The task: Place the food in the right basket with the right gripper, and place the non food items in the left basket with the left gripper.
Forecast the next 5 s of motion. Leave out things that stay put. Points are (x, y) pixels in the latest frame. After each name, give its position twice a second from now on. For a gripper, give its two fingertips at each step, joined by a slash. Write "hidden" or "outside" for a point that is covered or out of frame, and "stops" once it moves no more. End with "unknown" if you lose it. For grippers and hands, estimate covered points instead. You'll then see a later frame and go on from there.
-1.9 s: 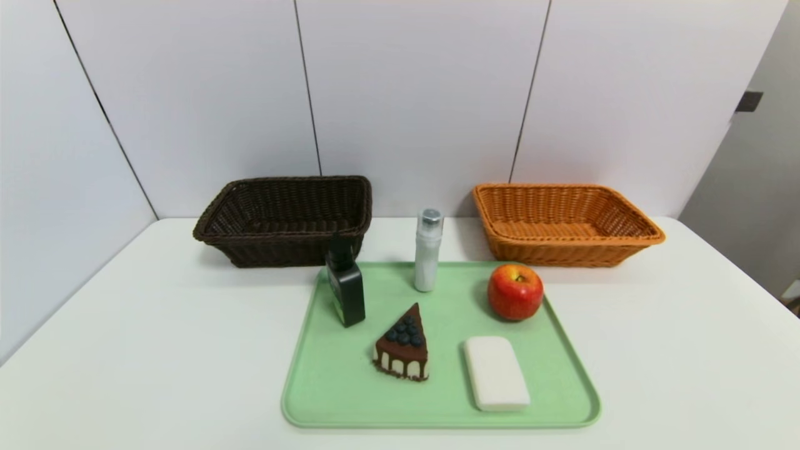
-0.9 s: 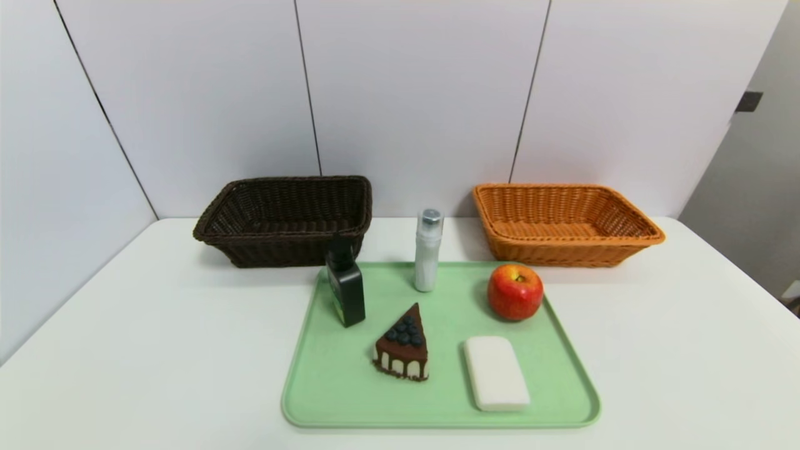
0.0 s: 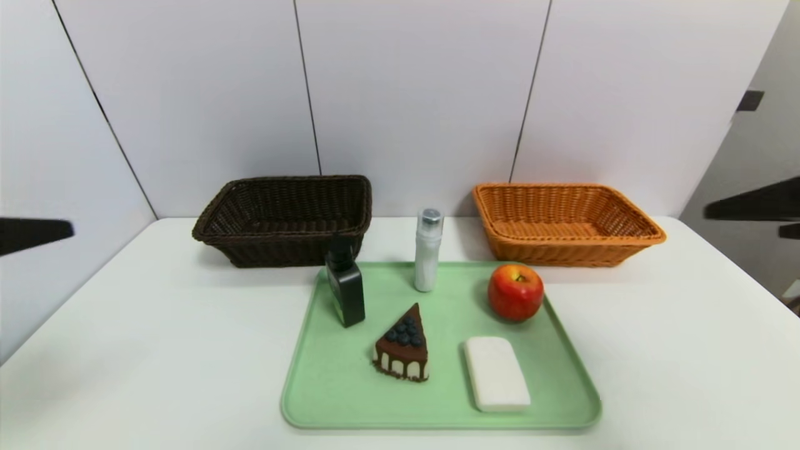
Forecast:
red apple: (515, 292) (515, 292) (515, 292) (515, 292) (515, 292) (518, 290) (509, 260) (540, 188) (541, 191) (534, 212) (532, 216)
robot's left gripper: outside/(39, 241) (120, 236)/(198, 223) (166, 242)/(240, 232) (179, 243)/(252, 233) (170, 240)/(244, 230) (160, 246)/(235, 236) (148, 256)/(225, 247) (138, 255)/(217, 245) stops
robot's right gripper: (745, 217)/outside (541, 248)/(616, 258) (500, 275)/(568, 281) (491, 291)/(555, 296) (492, 297)/(550, 300) (497, 295)/(541, 297) (485, 258)/(533, 264) (526, 158)/(567, 173) (526, 191)/(560, 204) (519, 214)/(557, 227) (521, 211)/(567, 227)

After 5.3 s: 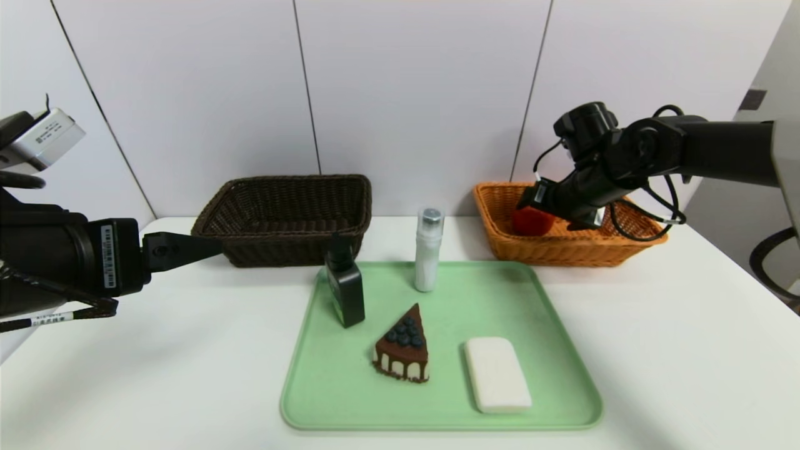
chocolate cake slice: (402, 346) (402, 346) (402, 346) (402, 346) (402, 346) (402, 346) (402, 346) (423, 330) (456, 303) (490, 277) (558, 231)
robot's left gripper: (136, 255)/(215, 245) (131, 255)/(210, 244) (121, 271)/(201, 261) (119, 273)/(199, 264) (121, 281)/(201, 272) (120, 281)/(200, 273) (118, 280)/(199, 271) (117, 279)/(197, 270) (114, 279)/(194, 270) (108, 279)/(189, 270) (105, 275)/(187, 266)
robot's right gripper: (525, 208)/(573, 225) (524, 148)/(582, 170) (475, 213)/(556, 245) (433, 270)/(508, 318) (402, 295)/(469, 338) (389, 310)/(451, 352) (388, 323)/(449, 362) (401, 337)/(430, 356) (409, 340)/(434, 357) (473, 254)/(500, 280) (612, 139)/(627, 166)

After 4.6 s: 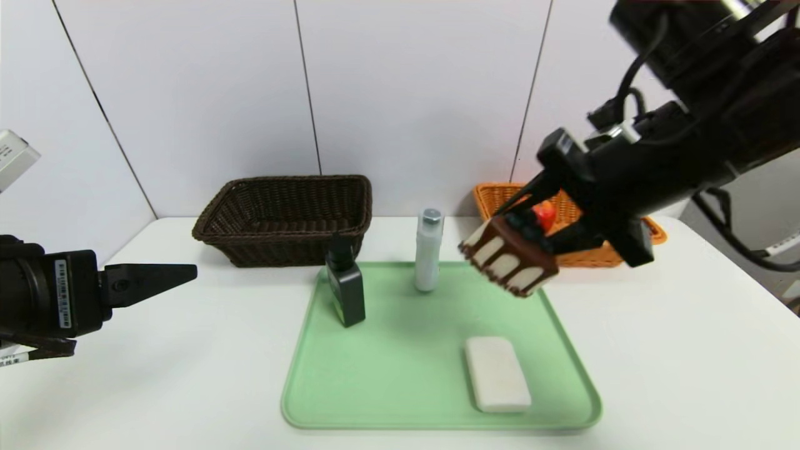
chocolate cake slice: (510, 252) (570, 225) (618, 206) (597, 220) stops
robot's left gripper: (106, 278)/(188, 269) (105, 274)/(187, 265) (104, 275)/(186, 265) (101, 277)/(182, 268) (98, 269)/(180, 259) (142, 264)/(220, 255) (213, 289)/(287, 295) (255, 315)/(329, 319) (293, 305)/(366, 303) (315, 311)/(385, 314) (326, 300)/(394, 302)
robot's right gripper: (502, 221)/(526, 249) (625, 141)/(639, 166) (624, 194)/(635, 212) (611, 204)/(627, 230) (607, 177)/(631, 217) (606, 95)/(642, 159) (668, 146)/(743, 179) (706, 194)/(795, 207) (706, 212)/(799, 223) (692, 209)/(784, 222) (705, 206)/(796, 221)

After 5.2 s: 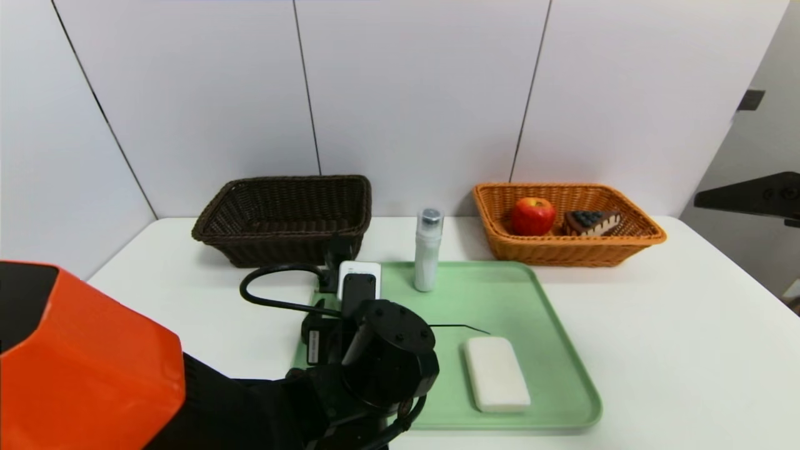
black bottle: (345, 285) (345, 285) (345, 285) (344, 281) (346, 281) (346, 274) (333, 247) (308, 206) (262, 178) (241, 170) (252, 183)
robot's left gripper: (327, 303)/(394, 305) (323, 303)/(390, 307) (319, 293)/(382, 292) (319, 287)/(380, 285) (330, 286)/(375, 284) (343, 283)/(363, 283) (333, 252)/(355, 252) (296, 196)/(323, 196) (243, 186)/(265, 184) (235, 187)/(255, 184) (249, 193)/(266, 189)
robot's right gripper: (710, 205)/(799, 221) (703, 211)/(791, 227) (713, 211)/outside (721, 215)/outside (726, 220)/outside (730, 227)/outside (734, 248)/outside (744, 263)/outside stops

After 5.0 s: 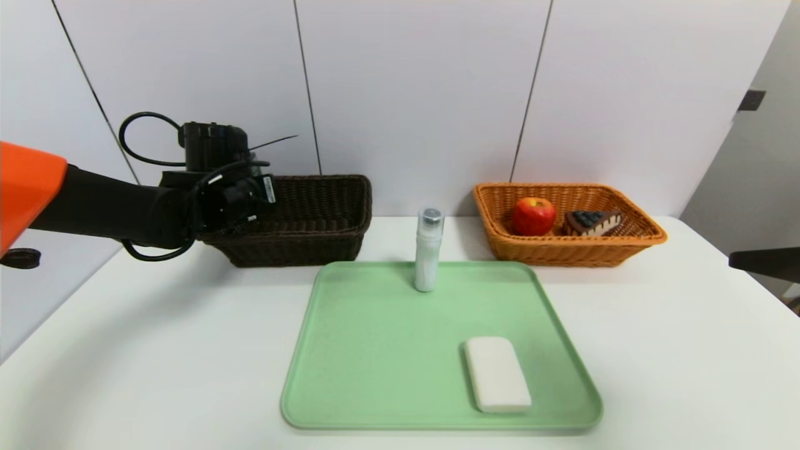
black bottle: (252, 183) (263, 205) (266, 209) (266, 209) hidden (266, 209) stops
robot's left gripper: (249, 193)/(266, 189) (258, 206)/(274, 203) (248, 200)/(284, 193) (231, 159)/(283, 150) (288, 191)/(357, 183) (365, 255)/(430, 283) (382, 268)/(451, 296) (396, 249)/(472, 263) (408, 256)/(482, 277) (405, 260)/(467, 285) (406, 249)/(463, 268)
robot's right gripper: (748, 266)/outside (737, 265)/outside (727, 263)/outside (714, 262)/outside (709, 255)/(794, 276) (706, 243)/(788, 266) (713, 240)/(789, 271) (720, 239)/(793, 271) (735, 236)/outside (746, 235)/outside (741, 242)/outside

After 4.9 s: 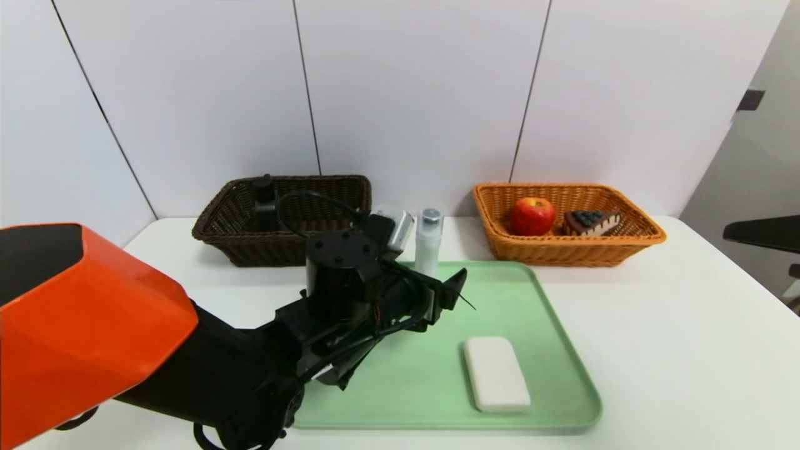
white spray bottle: (428, 251) (428, 251) (428, 251) (428, 251) (426, 247) (411, 204) (379, 131) (332, 140) (313, 161) (320, 187) (328, 200)
robot's left gripper: (405, 251)/(464, 272) (403, 241)/(457, 258) (405, 237)/(455, 251) (413, 236)/(454, 246) (426, 241)/(444, 245) (432, 224)/(451, 228) (373, 124)/(394, 120) (308, 125)/(327, 121) (313, 160)/(330, 158) (318, 183)/(335, 181) (308, 179)/(342, 175)
robot's right gripper: (742, 238)/outside (739, 249)/outside (737, 254)/outside (741, 257)/outside (750, 263)/outside (757, 267)/outside (758, 276)/outside (756, 286)/outside (759, 288)/outside (756, 284)/outside (751, 282)/outside

